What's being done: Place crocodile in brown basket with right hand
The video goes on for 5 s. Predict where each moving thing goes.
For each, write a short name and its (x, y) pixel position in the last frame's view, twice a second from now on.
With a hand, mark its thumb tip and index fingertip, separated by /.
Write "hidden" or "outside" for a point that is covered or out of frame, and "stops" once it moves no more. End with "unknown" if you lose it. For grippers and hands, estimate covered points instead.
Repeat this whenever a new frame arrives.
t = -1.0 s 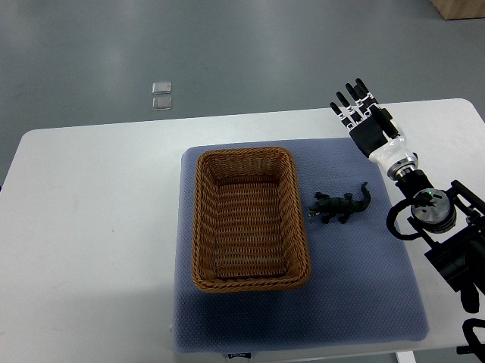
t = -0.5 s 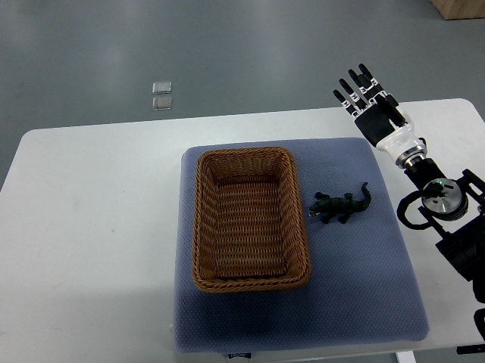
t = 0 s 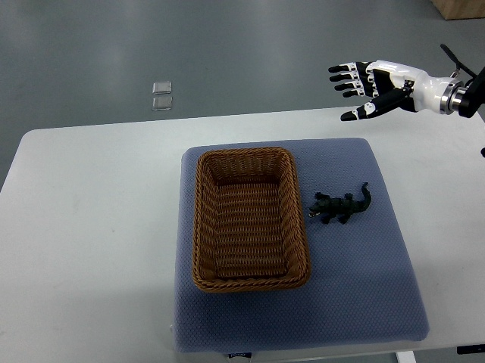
dark green toy crocodile: (339, 206) (339, 206) (339, 206) (339, 206) (339, 206) (339, 206) (339, 206) (339, 205) (344, 193) (351, 163) (328, 144)
black and white robot hand: (343, 118)/(330, 70) (364, 170)/(330, 128) (365, 195)/(327, 159) (359, 208)/(323, 170) (354, 216)/(320, 177) (354, 220)/(322, 181) (352, 218)/(324, 184) (348, 215)/(322, 192) (351, 203)/(327, 185) (360, 172)/(335, 155) (340, 151)/(314, 135)

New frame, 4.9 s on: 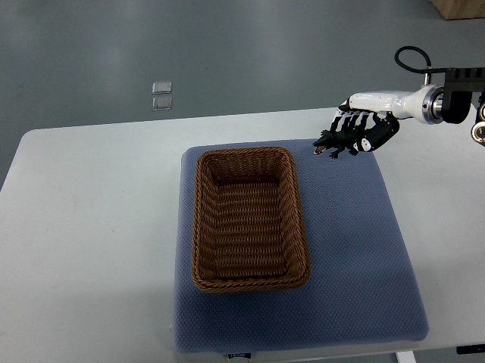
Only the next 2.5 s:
dark green toy crocodile: (344, 139) (266, 160) (257, 190) (249, 214) stops
black and white robot hand: (356, 147)/(331, 131) (278, 166)/(252, 150) (268, 194)/(238, 173) (268, 204)/(236, 177) (301, 141)/(276, 106) (333, 78)/(315, 36)

